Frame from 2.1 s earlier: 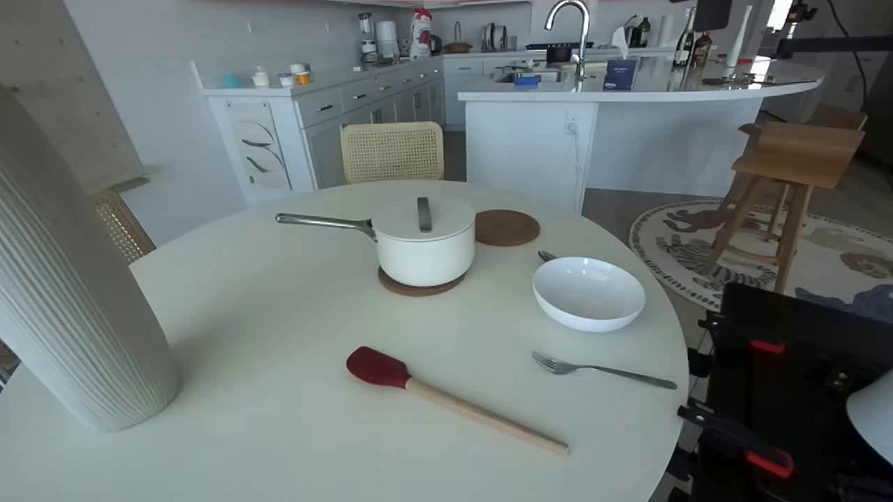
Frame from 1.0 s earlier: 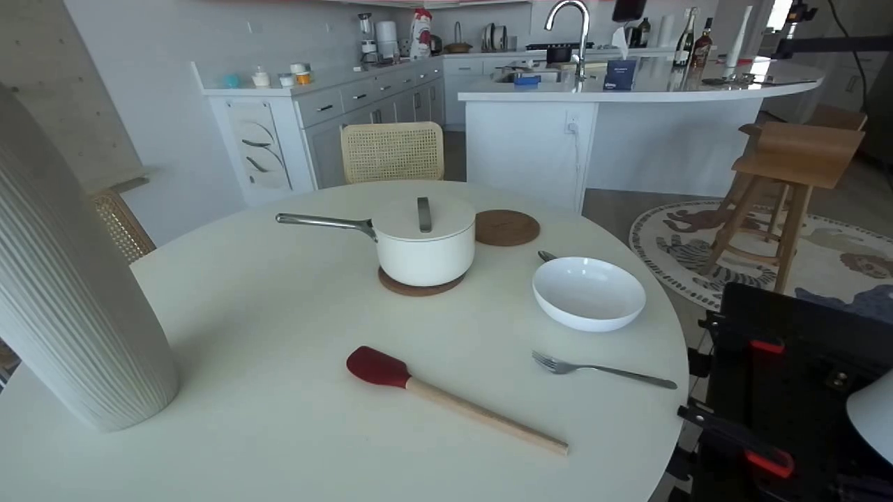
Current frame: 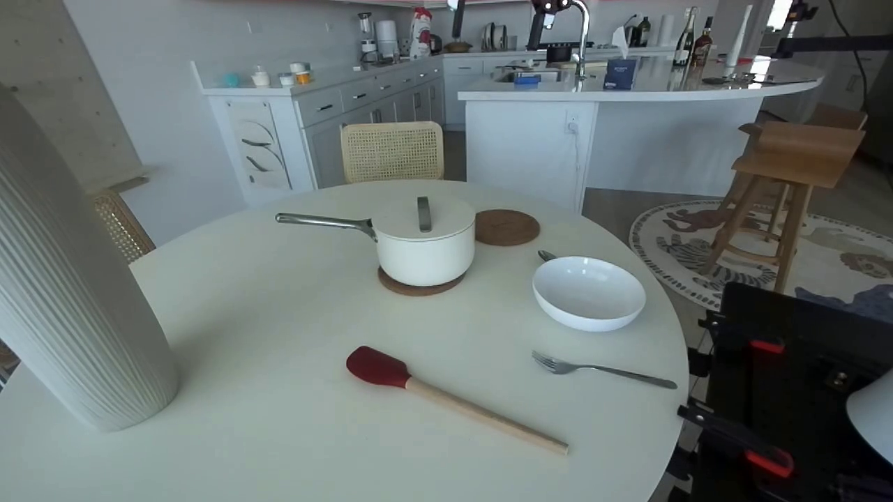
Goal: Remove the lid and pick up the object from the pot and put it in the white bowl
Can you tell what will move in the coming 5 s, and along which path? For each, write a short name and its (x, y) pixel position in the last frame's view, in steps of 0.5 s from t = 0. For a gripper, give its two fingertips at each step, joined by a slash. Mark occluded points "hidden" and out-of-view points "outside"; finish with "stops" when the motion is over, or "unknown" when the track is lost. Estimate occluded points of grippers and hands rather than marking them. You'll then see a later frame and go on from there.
gripper: (528, 50)/(458, 36) (499, 70)/(438, 65) (466, 84)/(410, 81) (448, 109)/(395, 108) (454, 137)/(404, 140) (451, 155)/(403, 160) (440, 171)/(393, 176) (440, 183)/(394, 190) (446, 190)/(401, 199) (450, 195)/(405, 205) (451, 208)/(413, 217)

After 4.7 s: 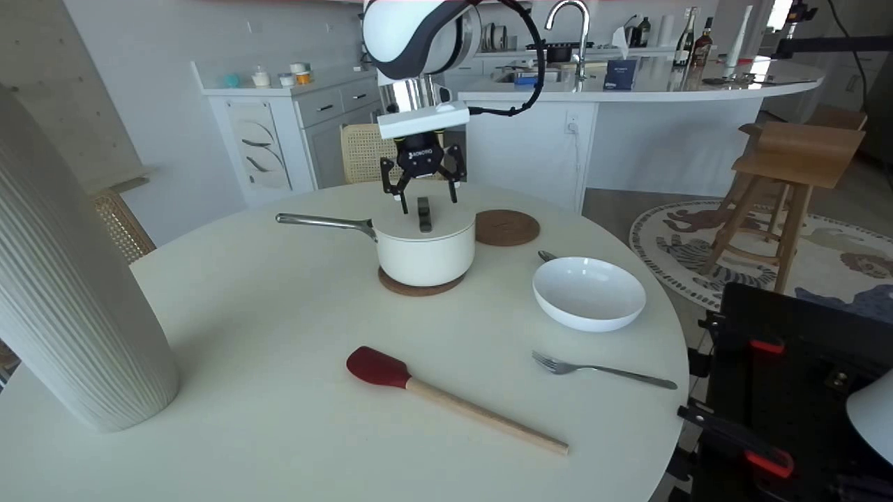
white pot lid: (423, 218) (424, 218) (422, 211) (420, 205) (428, 188) (438, 169) (454, 156) (478, 153) (498, 153) (510, 159) (518, 173)
gripper: (452, 202)/(408, 211) (446, 212)/(419, 218) (435, 216)/(423, 219) (434, 208)/(422, 210) (434, 169)/(422, 171) (444, 157)/(432, 159) (466, 142)/(454, 143) (490, 140)/(479, 142) (507, 143)/(496, 144) (519, 146)/(508, 147) (527, 163)/(517, 164)

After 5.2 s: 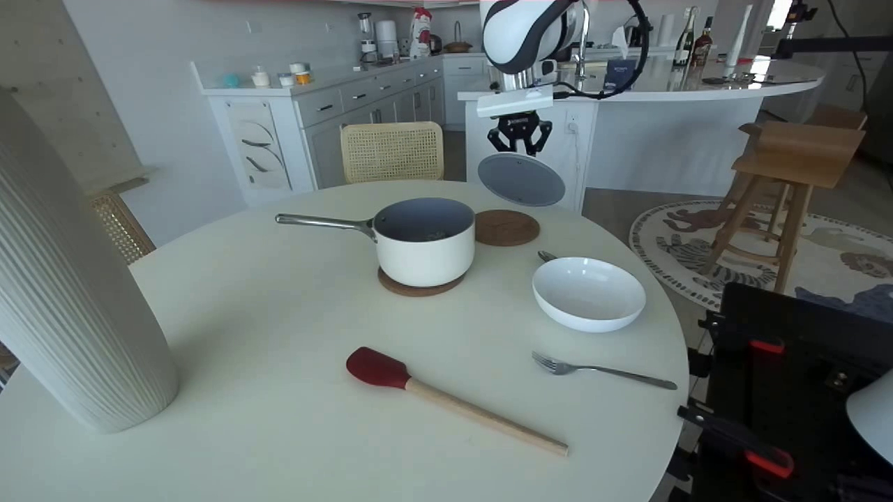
white pot lid: (520, 180) (522, 186) (516, 200) (510, 220) stops
gripper: (529, 169)/(519, 170) (530, 176)/(520, 176) (528, 174)/(518, 174) (523, 171)/(513, 172) (515, 169)/(505, 169) (485, 149)/(475, 149) (470, 118)/(440, 120) (458, 113)/(408, 117) (457, 115)/(409, 120) (450, 126)/(402, 132) (440, 145)/(395, 152)

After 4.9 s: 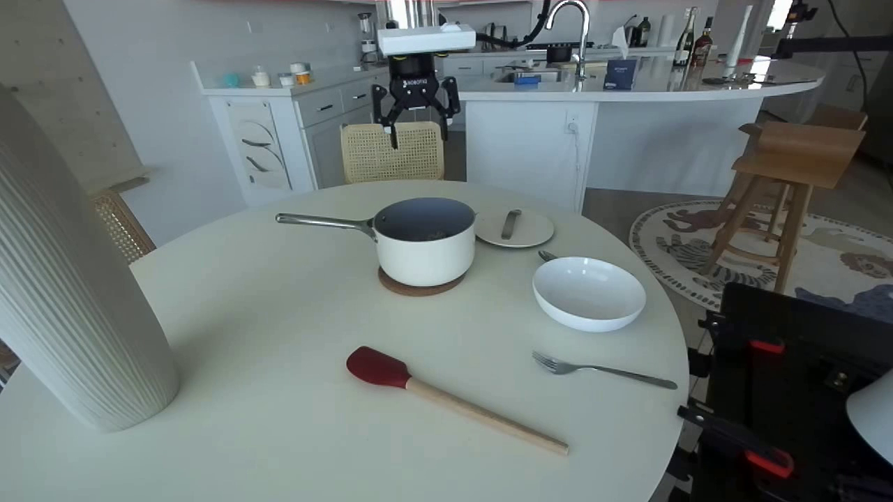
gripper: (442, 140)/(396, 146) (436, 157)/(392, 165) (437, 173)/(393, 182) (438, 185)/(395, 196) (441, 189)/(399, 201) (443, 192)/(402, 203) (439, 200)/(399, 211) (436, 211)/(396, 222) (431, 217)/(392, 228) (425, 223)/(386, 234) (421, 227)/(382, 236)

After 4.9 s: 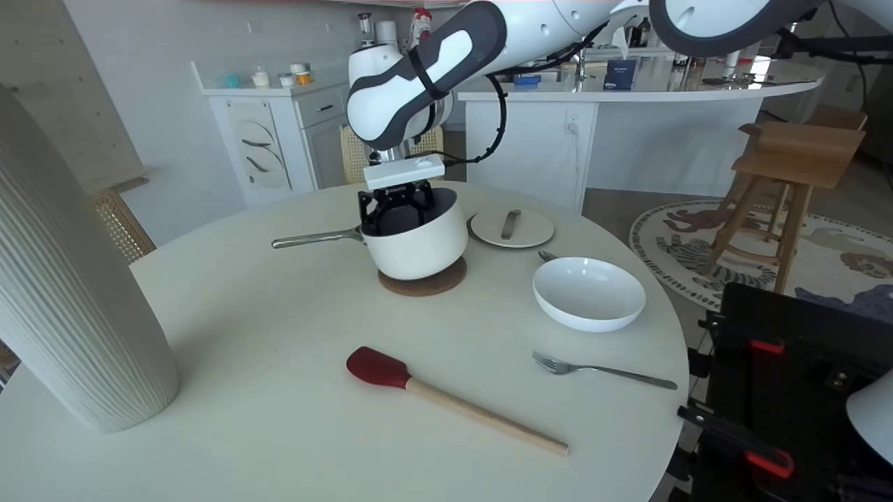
white saucepan: (410, 234) (415, 238) (419, 240) (422, 241) (426, 241) stops
gripper: (420, 227)/(382, 236) (425, 228)/(385, 236) (440, 235)/(400, 242) (459, 244)/(419, 252) (462, 246)/(421, 254) (462, 245)/(421, 253) (462, 244)/(421, 252) (462, 247)/(420, 254) (464, 251)/(421, 258) (465, 255)/(423, 263) (466, 260)/(424, 269)

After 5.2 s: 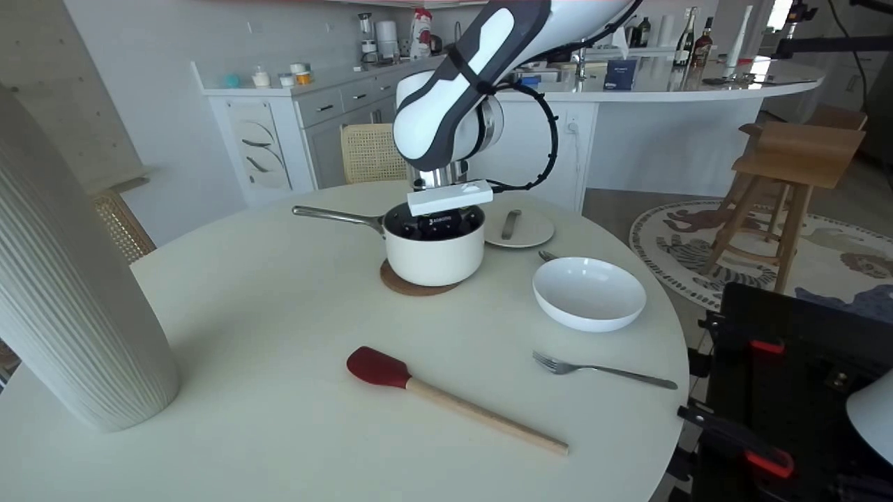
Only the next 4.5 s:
green broccoli floret: hidden hidden hidden hidden (452, 227) (450, 201) (458, 174) (488, 172) (536, 192) (583, 212)
gripper: (466, 261)/(425, 270) (465, 269)/(440, 275) (459, 272)/(451, 274) (455, 270)/(455, 270) (455, 249)/(455, 249) (451, 220)/(451, 220) (455, 193)/(455, 193) (484, 183)/(484, 183) (524, 197)/(524, 197) (571, 228)/(571, 228)

